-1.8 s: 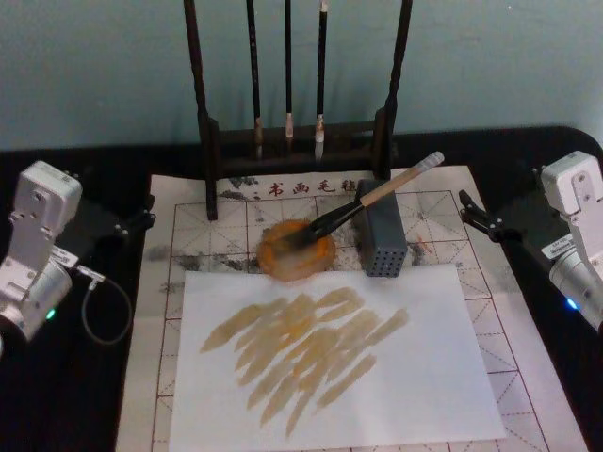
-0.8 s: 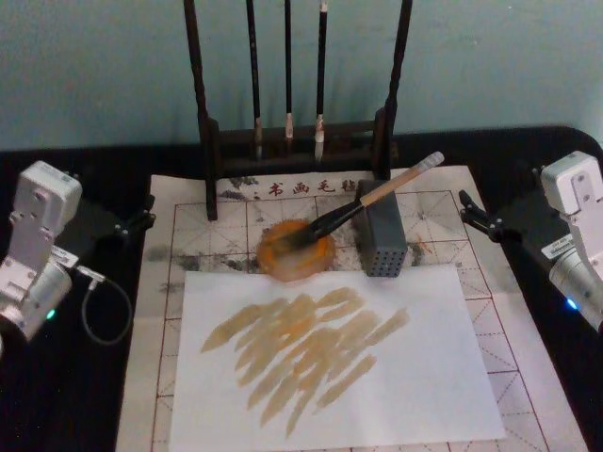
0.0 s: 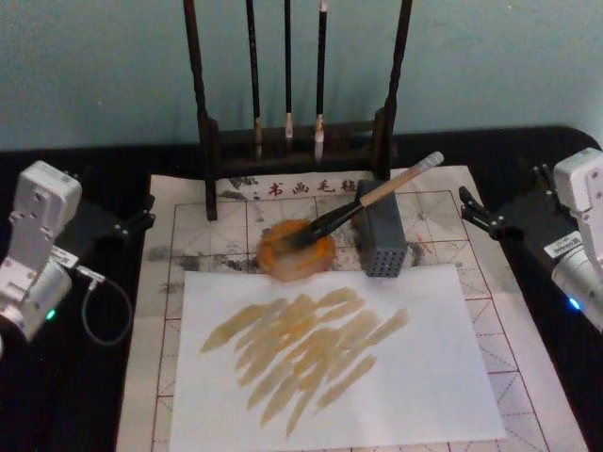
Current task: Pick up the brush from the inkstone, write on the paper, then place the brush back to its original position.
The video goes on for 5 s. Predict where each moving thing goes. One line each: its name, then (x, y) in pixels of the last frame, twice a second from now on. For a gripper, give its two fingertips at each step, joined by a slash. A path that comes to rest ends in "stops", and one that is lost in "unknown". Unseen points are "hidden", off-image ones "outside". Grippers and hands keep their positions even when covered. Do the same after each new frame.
robot's right gripper: (464, 188)/(519, 159) (453, 185)/(505, 167) (435, 184)/(472, 186) (433, 171)/(452, 188) (422, 166)/(437, 185) (410, 160)/(423, 181) (405, 158)/(418, 179) (404, 155)/(417, 177) (404, 155)/(417, 177) (404, 156)/(417, 176) (406, 160)/(414, 171)

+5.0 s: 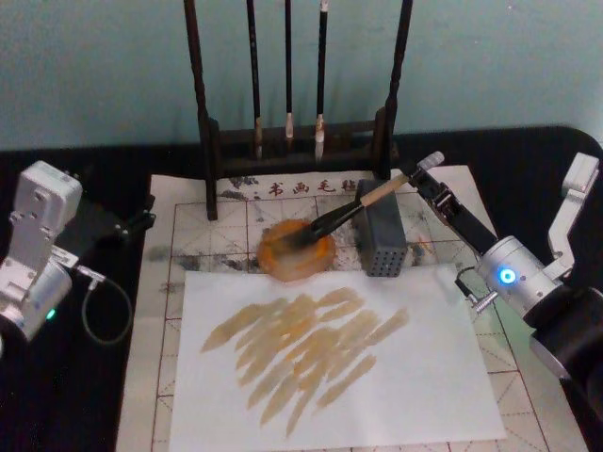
large calligraphy brush with wooden handle: (353, 206) (353, 206) (354, 202) (355, 195) (358, 190) (338, 207) (313, 216) (288, 222) (264, 228) (253, 238) (252, 243)
robot's right gripper: (406, 160)/(414, 171) (410, 165)/(413, 169) (410, 165)/(413, 169) (418, 152)/(420, 156) (422, 140)/(424, 143) (401, 149)/(404, 152) (362, 156)/(365, 156) (327, 160)/(332, 158) (297, 162)/(303, 159) (283, 173)/(288, 170) (282, 178)/(287, 175)

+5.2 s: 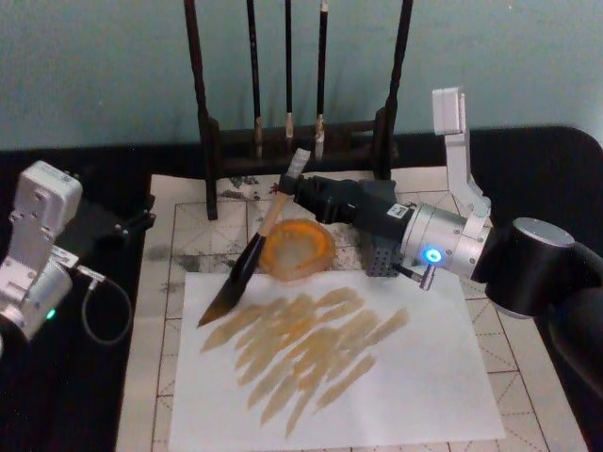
large calligraphy brush with wooden handle: (253, 243) (263, 239) (271, 234) (274, 227) (278, 212) (294, 198) (327, 187) (350, 192) (356, 201) (357, 204) (359, 206)
robot's right gripper: (284, 177)/(289, 174) (295, 175)/(301, 173) (306, 170)/(312, 167) (309, 163)/(315, 161) (315, 149)/(320, 148) (337, 137)/(342, 138) (382, 130)/(388, 133) (403, 138)/(408, 140) (411, 150)/(416, 153) (412, 157)/(417, 160) (414, 161)/(419, 165)

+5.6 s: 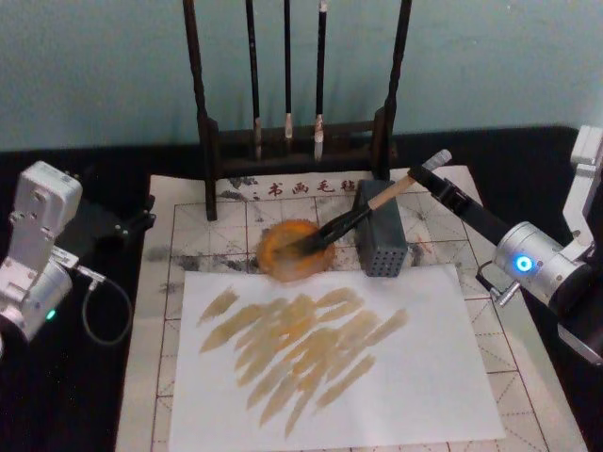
robot's right gripper: (416, 168)/(421, 171) (416, 168)/(420, 171) (413, 167)/(421, 172) (407, 161)/(425, 176) (405, 159)/(429, 178) (408, 162)/(432, 180) (417, 197)/(448, 201) (428, 199)/(473, 190) stops

